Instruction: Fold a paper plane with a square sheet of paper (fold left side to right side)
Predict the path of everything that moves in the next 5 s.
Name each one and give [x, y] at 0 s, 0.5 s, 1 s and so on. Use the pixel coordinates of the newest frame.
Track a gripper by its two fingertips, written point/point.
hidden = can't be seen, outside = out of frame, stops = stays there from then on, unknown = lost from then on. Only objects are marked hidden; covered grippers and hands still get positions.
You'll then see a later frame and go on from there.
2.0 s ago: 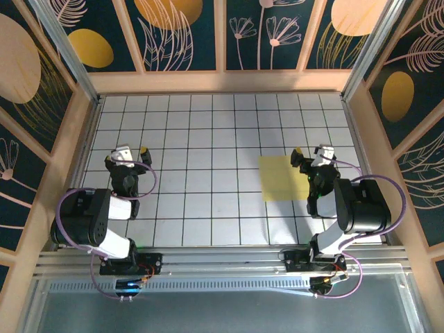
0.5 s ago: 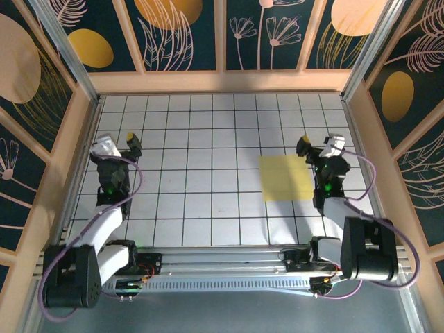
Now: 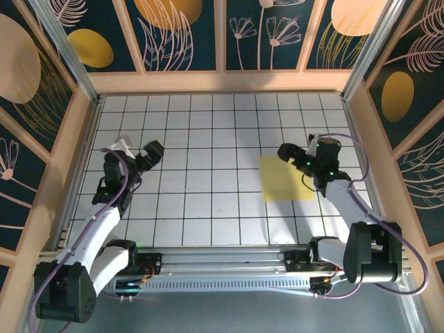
yellow square paper: [287, 178] [273, 178] [259, 178] [242, 176] [239, 176] [239, 176] [239, 176] [239, 176] [237, 176] [235, 176] [241, 167]
robot's left gripper: [143, 155]/[158, 143] [179, 168]/[194, 157] [175, 165]/[191, 154] [174, 165]/[190, 153] [184, 170]/[197, 161] [216, 175]/[226, 169] [221, 183]/[232, 178] [220, 185]/[231, 181] [221, 185]/[231, 181] [221, 185]/[232, 180] [209, 173]/[220, 167]
robot's right gripper: [280, 149]/[296, 158] [258, 173]/[274, 182] [237, 173]/[251, 182] [213, 170]/[226, 180] [225, 155]/[240, 165] [250, 160]/[270, 167] [242, 153]/[263, 157] [238, 157]/[260, 159] [235, 163]/[255, 164] [238, 169]/[250, 169] [240, 165]/[246, 166]

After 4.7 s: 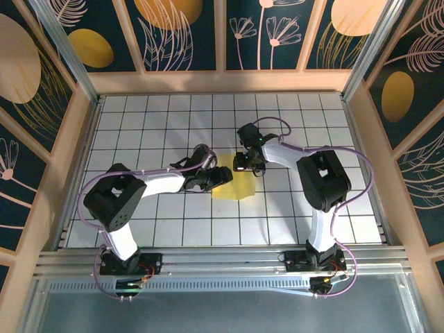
yellow square paper: [234, 176] [245, 160] [248, 150] [241, 149] [234, 148] [232, 156] [230, 170] [225, 183] stops
robot's left gripper: [219, 183]/[231, 178] [196, 169]/[207, 160] [204, 151]/[209, 147] [216, 140]/[216, 141] [221, 143]/[221, 144] [220, 148]/[220, 148] [217, 168]/[217, 168] [210, 179]/[210, 179] [209, 180]/[209, 180] [210, 180]/[216, 178] [216, 175]/[226, 171]
robot's right gripper: [238, 169]/[247, 169] [242, 160]/[248, 161] [241, 137]/[244, 138] [236, 135]/[236, 135] [234, 138]/[234, 138] [239, 137]/[242, 138] [246, 149]/[254, 155] [246, 166]/[250, 169] [240, 177]/[241, 178] [242, 181]/[243, 182] [242, 181]/[243, 182]

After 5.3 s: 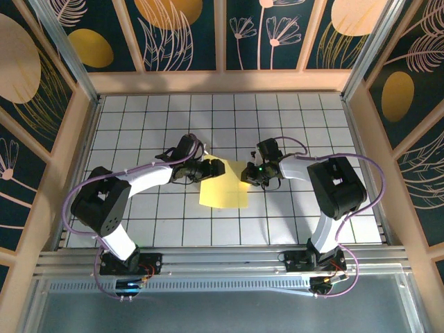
yellow square paper: [225, 182] [225, 182] [231, 182] [233, 182] stops
robot's left gripper: [211, 176]/[224, 172] [209, 176]/[219, 173] [220, 173]/[229, 169] [224, 176]/[232, 172] [226, 176]/[228, 175] [226, 175]/[226, 175] [226, 176]/[226, 176] [221, 173]/[228, 170] [216, 176]/[226, 173] [219, 179]/[228, 176] [221, 180]/[228, 178]
robot's right gripper: [242, 181]/[243, 182] [242, 181]/[243, 182] [242, 181]/[243, 181] [242, 181]/[243, 181] [242, 179]/[243, 180] [243, 170]/[251, 174] [231, 177]/[237, 181] [235, 178]/[235, 178] [240, 179]/[241, 179] [241, 181]/[241, 181] [241, 180]/[247, 182]

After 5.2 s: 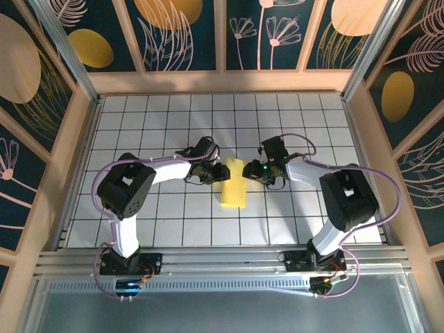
robot's left gripper: [221, 180]/[228, 178] [221, 180]/[229, 178] [220, 180]/[228, 178] [220, 179]/[228, 178] [220, 180]/[228, 178] [220, 180]/[228, 178] [220, 180]/[228, 178] [220, 180]/[228, 178] [220, 180]/[228, 178] [213, 168]/[224, 167] [231, 176]/[233, 175]
robot's right gripper: [245, 176]/[253, 179] [256, 169]/[265, 173] [256, 169]/[265, 174] [254, 170]/[263, 174] [251, 171]/[260, 175] [248, 173]/[256, 177] [248, 173]/[255, 176] [241, 183]/[241, 183] [241, 187]/[242, 187] stops

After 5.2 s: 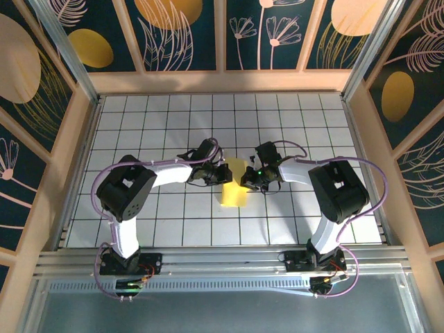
robot's left gripper: [230, 180]/[231, 180] [224, 182]/[224, 182] [216, 182]/[216, 182] [227, 180]/[227, 180] [226, 183]/[226, 183] [226, 183]/[226, 183] [226, 183]/[226, 183] [226, 183]/[226, 183] [222, 192]/[222, 192] [222, 192]/[222, 192] [228, 190]/[228, 190]
robot's right gripper: [242, 187]/[242, 187] [242, 187]/[242, 187] [242, 187]/[242, 187] [242, 187]/[242, 187] [241, 187]/[241, 187] [240, 183]/[240, 183] [231, 174]/[231, 174] stops

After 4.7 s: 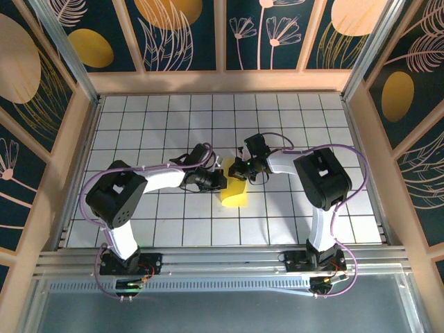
robot's left gripper: [226, 187]/[226, 187] [226, 195]/[226, 195] [222, 201]/[222, 201] [218, 208]/[218, 208] [225, 187]/[225, 187] [228, 192]/[228, 192] [227, 194]/[227, 194] [229, 193]/[229, 193] [229, 193]/[229, 193] [229, 175]/[229, 175] [227, 177]/[227, 177]
robot's right gripper: [230, 176]/[230, 177] [229, 177]/[230, 177] [230, 177]/[230, 177] [229, 177]/[229, 177] [229, 177]/[229, 177] [229, 177]/[229, 177] [230, 173]/[231, 173] [237, 188]/[237, 188] [236, 195]/[237, 195] stops

